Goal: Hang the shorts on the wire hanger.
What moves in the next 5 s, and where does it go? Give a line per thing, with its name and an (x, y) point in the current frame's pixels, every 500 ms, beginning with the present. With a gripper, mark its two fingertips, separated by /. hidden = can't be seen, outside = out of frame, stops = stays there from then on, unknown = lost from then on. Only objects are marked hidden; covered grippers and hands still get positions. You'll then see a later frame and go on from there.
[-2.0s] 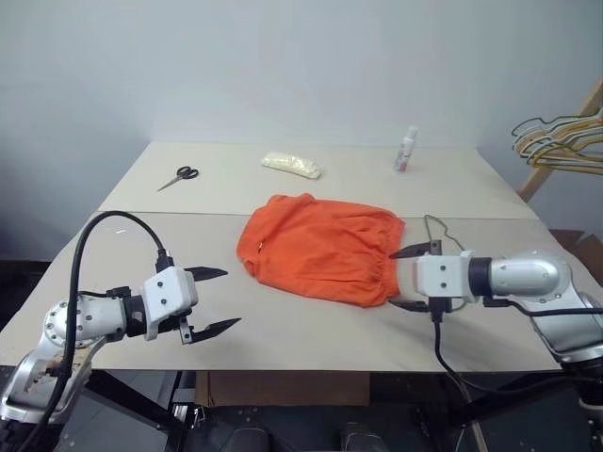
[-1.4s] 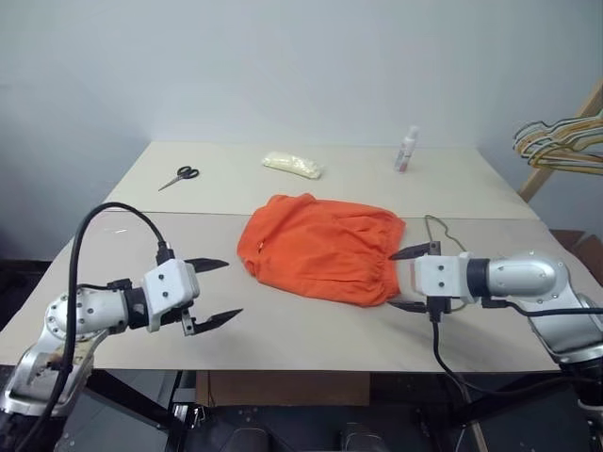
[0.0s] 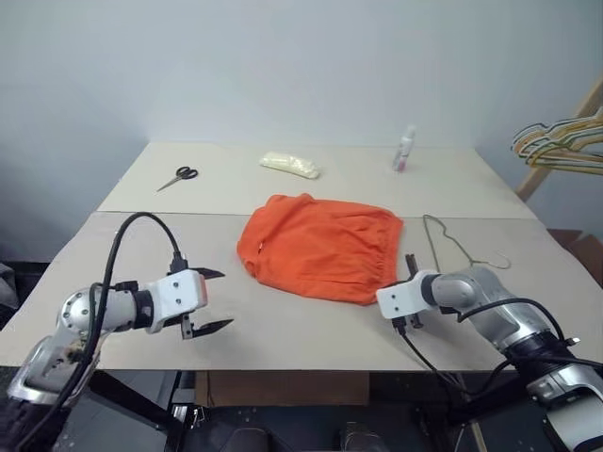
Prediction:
orange shorts: (320, 250) (320, 250) (320, 250) (316, 250) (310, 250) (307, 210) (291, 235) (282, 278) (281, 291) stops
green wire hanger: (452, 260) (452, 260) (452, 260) (452, 260) (452, 260) (451, 259) (445, 254) (439, 254) stops
left gripper: (225, 275)/(234, 319) (241, 243)/(250, 276) (255, 254)/(258, 275) (254, 253)/(256, 260) (251, 238)/(252, 243) (239, 164)/(241, 168) (206, 261)/(207, 266) (199, 342)/(199, 346) (217, 316)/(212, 366) (250, 270)/(252, 330) (275, 256)/(280, 315)
right gripper: (379, 288)/(379, 302) (377, 290)/(378, 297) (377, 291)/(378, 297) (375, 271)/(375, 276) (372, 246)/(372, 251) (371, 177)/(371, 181) (366, 251)/(366, 255) (375, 299)/(375, 302) (411, 268)/(412, 304) (424, 250)/(413, 276) (417, 262)/(405, 269)

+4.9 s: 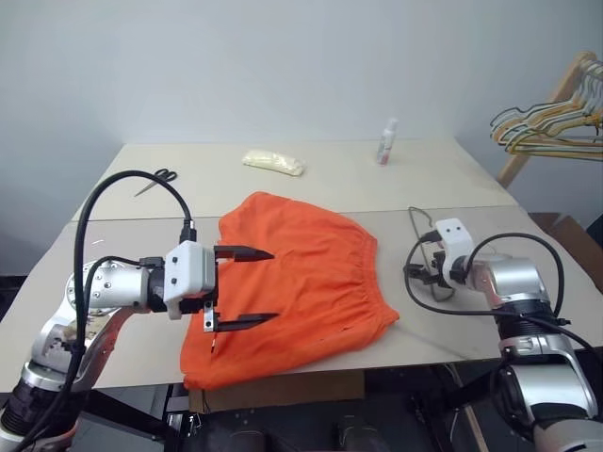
green wire hanger: (442, 252) (433, 250) (407, 229) (349, 182) (312, 156) (306, 164) (266, 105) (278, 116) (286, 122) (300, 113) (347, 169)
left gripper: (274, 256)/(280, 315) (278, 257)/(283, 315) (283, 226)/(290, 269) (299, 177)/(303, 192) (304, 151)/(305, 148) (301, 155)/(301, 153) (243, 121)/(246, 116) (254, 130)/(256, 126) (263, 136)/(265, 133) (288, 175)/(293, 195) (290, 212)/(295, 244)
right gripper: (417, 261)/(403, 269) (416, 266)/(410, 270) (400, 258)/(398, 261) (364, 233)/(362, 237) (342, 218)/(340, 222) (350, 213)/(335, 232) (373, 229)/(370, 257) (342, 236)/(344, 263) (333, 243)/(333, 255) (330, 239)/(329, 243) (372, 277)/(372, 281)

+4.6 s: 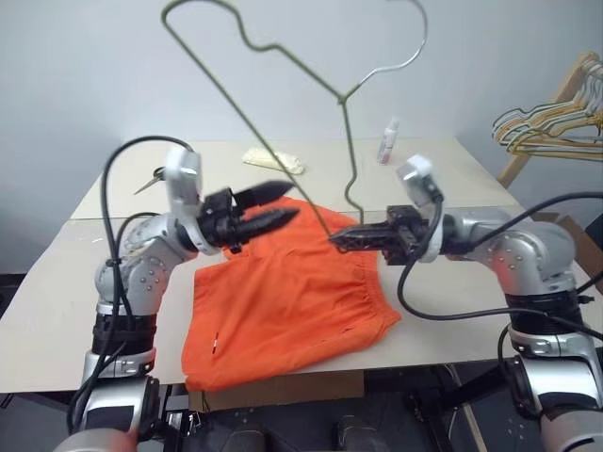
orange shorts: (281, 292) (281, 292) (281, 292) (281, 292) (281, 292) (281, 292) (282, 291) (285, 287) (288, 281) (287, 279) (278, 286)
green wire hanger: (303, 110) (358, 184) (413, 257) (441, 299) (445, 299) (436, 290) (415, 279) (399, 262) (388, 241) (371, 224) (344, 231)
left gripper: (294, 185)/(300, 211) (289, 218)/(293, 252) (285, 252)/(287, 293) (283, 273)/(285, 319) (281, 274)/(283, 319) (280, 275)/(282, 321) (282, 277)/(284, 323) (284, 277)/(287, 322) (285, 276)/(287, 321) (289, 249)/(293, 296) (274, 183)/(279, 227)
right gripper: (329, 237)/(329, 241) (383, 287)/(383, 291) (437, 337)/(437, 341) (464, 365)/(464, 369) (464, 363)/(464, 367) (456, 354)/(456, 358) (437, 342)/(437, 346) (420, 319)/(420, 323) (404, 295)/(404, 299) (401, 282)/(401, 286) (388, 273)/(387, 276)

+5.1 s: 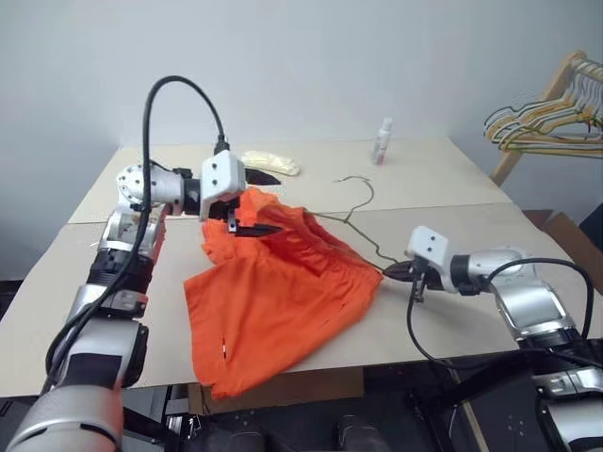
orange shorts: (273, 287) (267, 293) (262, 299) (261, 299) (258, 298) (263, 298) (277, 298) (297, 293) (316, 288) (318, 287) (321, 291)
green wire hanger: (337, 231) (327, 236) (319, 238) (316, 229) (315, 222) (313, 220) (307, 221) (309, 225) (311, 228) (319, 232) (323, 232)
left gripper: (282, 184)/(285, 229) (281, 211)/(283, 233) (280, 232)/(281, 235) (279, 226)/(280, 230) (279, 222)/(280, 225) (276, 220)/(277, 223) (270, 221)/(271, 225) (271, 220)/(272, 224) (273, 219)/(274, 222) (282, 218)/(283, 222) (285, 220)/(286, 224)
right gripper: (383, 271)/(383, 274) (378, 271)/(378, 274) (378, 266)/(376, 273) (397, 245)/(386, 273) (389, 274)/(375, 285) (353, 280)/(350, 284) (371, 272)/(369, 276) (383, 253)/(381, 258) (394, 234)/(393, 240) (382, 228)/(381, 239) (380, 232)/(368, 259)

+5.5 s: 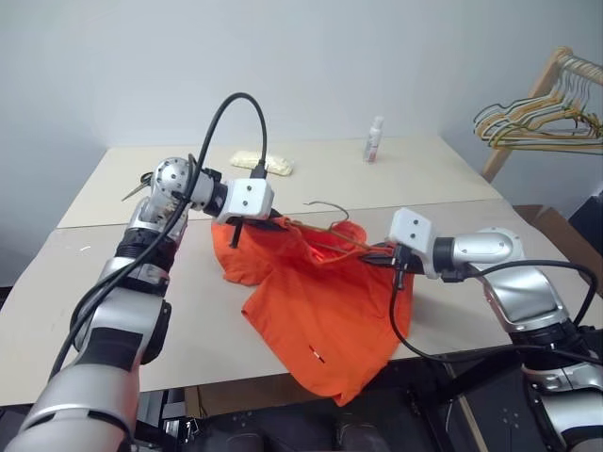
orange shorts: (322, 294) (338, 291) (386, 279) (462, 262) (516, 259) (546, 259) (542, 259) (545, 263) (547, 269) (551, 275) (565, 297)
green wire hanger: (324, 239) (350, 233) (425, 212) (534, 193) (589, 193) hidden hidden hidden hidden hidden hidden
left gripper: (285, 227)/(286, 231) (281, 193)/(283, 219) (284, 162)/(293, 207) (311, 160)/(327, 205) (332, 157)/(355, 200) (343, 162)/(367, 202) (342, 155)/(365, 198) (343, 156)/(367, 200) (343, 157)/(367, 200) (337, 165)/(361, 208) (307, 195)/(330, 234)
right gripper: (366, 248)/(359, 259) (386, 250)/(383, 256) (443, 243)/(442, 247) (521, 215)/(520, 220) (558, 188)/(556, 192) outside outside outside outside outside outside

